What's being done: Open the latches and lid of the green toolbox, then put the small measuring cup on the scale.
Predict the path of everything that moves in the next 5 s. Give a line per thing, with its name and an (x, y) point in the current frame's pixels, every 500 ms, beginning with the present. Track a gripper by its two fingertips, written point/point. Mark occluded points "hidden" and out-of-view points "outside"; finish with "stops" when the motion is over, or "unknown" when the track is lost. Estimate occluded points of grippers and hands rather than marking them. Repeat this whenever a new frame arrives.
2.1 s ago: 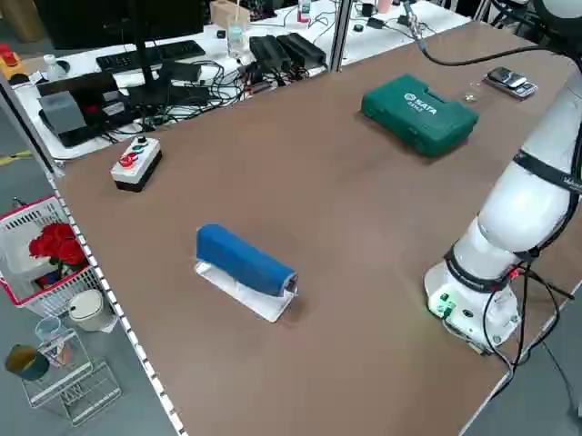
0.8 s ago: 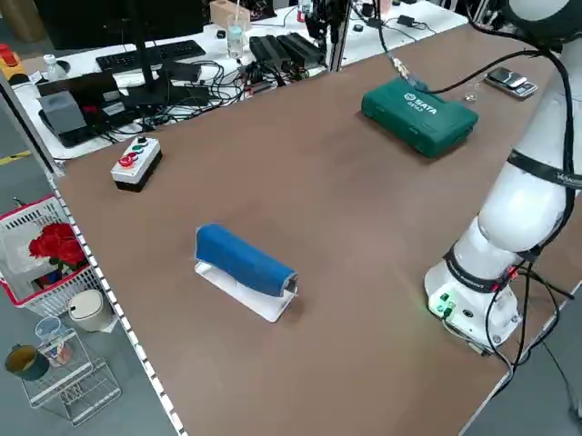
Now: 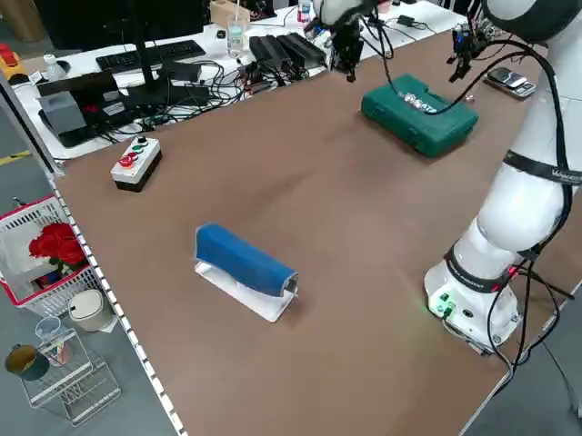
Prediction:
left gripper: (349, 82)/(354, 79) (355, 98)/(360, 94) (361, 107)/(365, 104) (364, 108)/(369, 104) (367, 108)/(372, 104) (370, 108)/(375, 104) (373, 108)/(378, 104) stops
right gripper: (448, 63)/(451, 81) (444, 73)/(447, 92) (440, 81)/(444, 98) (438, 83)/(443, 99) (435, 83)/(442, 97) (432, 83)/(440, 93) (430, 83)/(438, 89) (428, 78)/(437, 83) (427, 71)/(437, 77) (426, 64)/(437, 71) (428, 54)/(437, 65)

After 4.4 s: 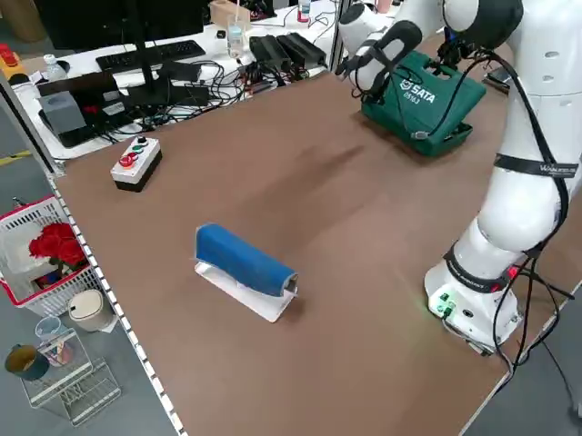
green toolbox: (422, 104) (421, 104) (420, 103) (418, 104) (415, 106) (414, 108) (413, 111) (413, 114) stops
left gripper: (374, 104)/(378, 101) (374, 104)/(378, 100) (374, 104)/(378, 100) (374, 102)/(379, 98) (375, 99)/(379, 95) (372, 98)/(376, 94) (368, 99)/(373, 94) (364, 99)/(369, 95) (358, 101)/(365, 97) (356, 104)/(362, 99) (353, 107)/(359, 102)
right gripper: (426, 66)/(436, 73) (427, 56)/(437, 66) (429, 46)/(437, 59) (428, 41)/(434, 58) (425, 41)/(428, 60) (423, 40)/(426, 57) (422, 38)/(425, 54) (420, 37)/(425, 52) outside outside outside

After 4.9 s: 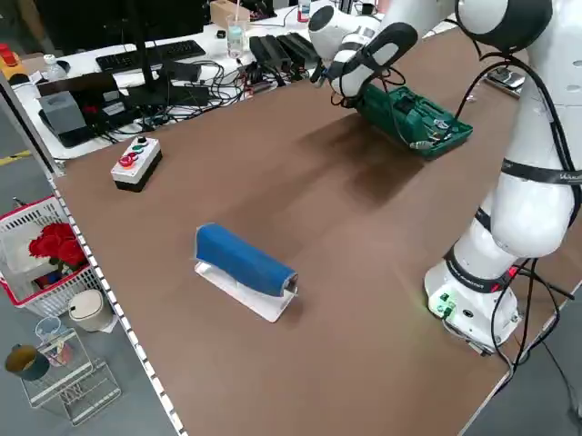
green toolbox: (412, 118) (411, 119) (410, 120) (409, 121) (408, 122) (405, 124) (402, 126) (399, 129) (396, 132) stops
left gripper: (354, 106)/(360, 102) (350, 110)/(357, 105) (347, 114)/(353, 109) (344, 117)/(350, 113) (341, 121)/(348, 116) (337, 127)/(344, 123) (333, 133)/(340, 129) (330, 138)/(337, 133) (328, 142)/(334, 137) (318, 134)/(325, 130) (304, 119)/(312, 114)

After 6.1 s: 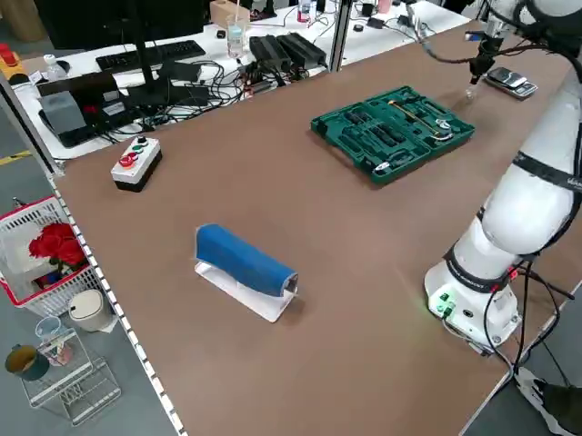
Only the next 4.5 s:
small clear measuring cup: (471, 91) (489, 69) (502, 58) (507, 66) (511, 70) stops
right gripper: (470, 83)/(476, 84) (489, 61)/(494, 63) (502, 51)/(507, 53) (507, 58)/(512, 60) (510, 62)/(515, 64) (511, 61)/(516, 63) (511, 60)/(518, 62) (512, 60)/(518, 62) outside outside

